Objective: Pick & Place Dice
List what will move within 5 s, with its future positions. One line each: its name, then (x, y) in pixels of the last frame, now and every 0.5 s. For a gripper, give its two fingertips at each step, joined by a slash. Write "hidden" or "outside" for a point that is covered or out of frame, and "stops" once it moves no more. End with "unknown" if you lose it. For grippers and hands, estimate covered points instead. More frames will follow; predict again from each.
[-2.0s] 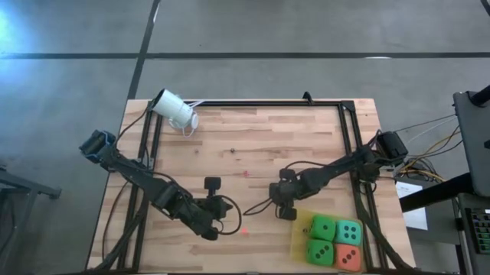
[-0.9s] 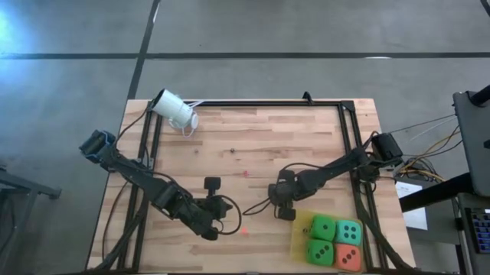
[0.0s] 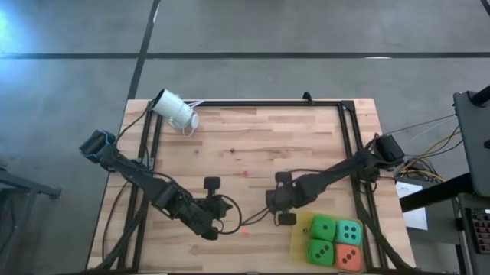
robot's left gripper: (231, 206)/(231, 206) (231, 206)/(231, 206) (231, 205)/(231, 205) (231, 205)/(231, 205) (232, 206)/(232, 206) (232, 206)/(232, 206) (232, 205)/(232, 206) (231, 194)/(231, 194) (233, 222)/(233, 222) (237, 237)/(237, 237) (240, 242)/(240, 242)
robot's right gripper: (276, 202)/(276, 200) (291, 218)/(291, 216) (305, 233)/(305, 231) (306, 234)/(306, 229) (303, 233)/(304, 225) (309, 225)/(309, 218) (299, 226)/(300, 221) (291, 213)/(291, 211) stops

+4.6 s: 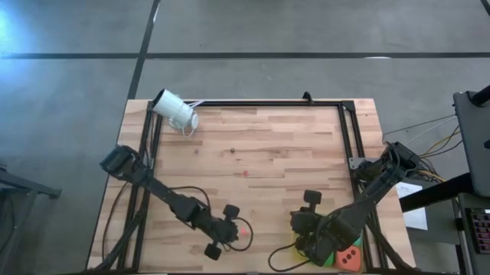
small orange die: (245, 231) hidden hidden hidden hidden hidden (253, 185) (253, 185) (253, 185) hidden hidden
robot's left gripper: (237, 239)/(237, 239) (241, 241)/(241, 241) (245, 229)/(245, 229) (250, 211)/(250, 211) (253, 193)/(253, 193) (251, 189)/(251, 189) (233, 189)/(233, 189) (216, 181)/(216, 181) stops
robot's right gripper: (291, 212)/(291, 212) (290, 213)/(290, 213) (290, 213)/(290, 213) (290, 213)/(290, 213) (290, 213)/(290, 213) (288, 209)/(288, 209) (276, 198)/(276, 198) (257, 184)/(257, 184) (256, 182)/(257, 179) (255, 188)/(257, 181) (251, 189)/(254, 182)

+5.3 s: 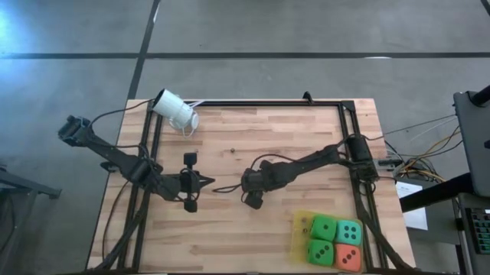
robot's right gripper: (252, 190)/(255, 182) (251, 189)/(254, 181) (251, 186)/(254, 180) (252, 183)/(253, 182) (252, 182)/(253, 180) (272, 198)/(273, 195) (304, 225)/(304, 222) (303, 229)/(303, 224) (304, 230)/(305, 219) (301, 230)/(301, 218) (285, 208)/(288, 197)

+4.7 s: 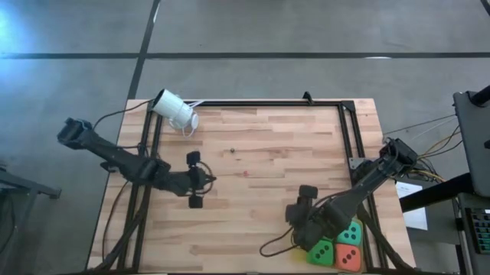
small pink die: (246, 173) (246, 173) (246, 173) (248, 175) (252, 178) (254, 180) (255, 180) (255, 180) hidden (256, 176) (256, 176)
robot's left gripper: (216, 179)/(216, 179) (227, 171)/(227, 171) (238, 171)/(238, 171) (243, 172)/(243, 172) (254, 176)/(254, 176) (247, 173)/(247, 173) (248, 183)/(248, 183) (252, 182)/(252, 182) (260, 179)/(260, 179) (256, 179)/(256, 179) (240, 185)/(240, 185)
robot's right gripper: (292, 219)/(294, 207) (285, 208)/(288, 197) (285, 209)/(287, 198) (284, 210)/(286, 199) (283, 211)/(285, 200) (283, 211)/(285, 200) (283, 211)/(285, 200) (283, 211)/(285, 200) (282, 212)/(284, 200) (280, 209)/(282, 198) (272, 195)/(276, 185)

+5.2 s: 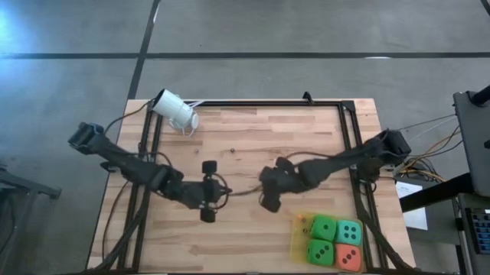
robot's right gripper: (263, 190)/(267, 181) (258, 178)/(263, 170) (257, 179)/(261, 171) (257, 178)/(260, 171) (258, 176)/(260, 173) (259, 174)/(259, 173) (259, 181)/(260, 179) (281, 210)/(281, 207) (300, 229)/(300, 226) (302, 231)/(302, 225) (302, 227)/(302, 218)

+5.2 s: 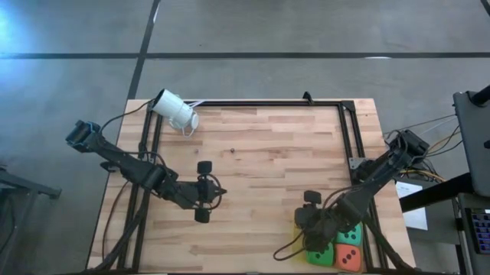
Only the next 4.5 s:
small dark metallic die: (233, 150) (233, 150) (233, 150) (233, 150) hidden hidden hidden hidden hidden (250, 162)
robot's left gripper: (227, 191)/(227, 191) (217, 172)/(217, 172) (217, 148)/(218, 148) (224, 148)/(224, 148) (230, 149)/(230, 149) (237, 153)/(237, 153) (234, 146)/(234, 146) (237, 150)/(237, 150) (244, 159)/(244, 159) (247, 167)/(247, 167)
robot's right gripper: (298, 227)/(298, 218) (286, 211)/(287, 204) (281, 200)/(283, 193) stops

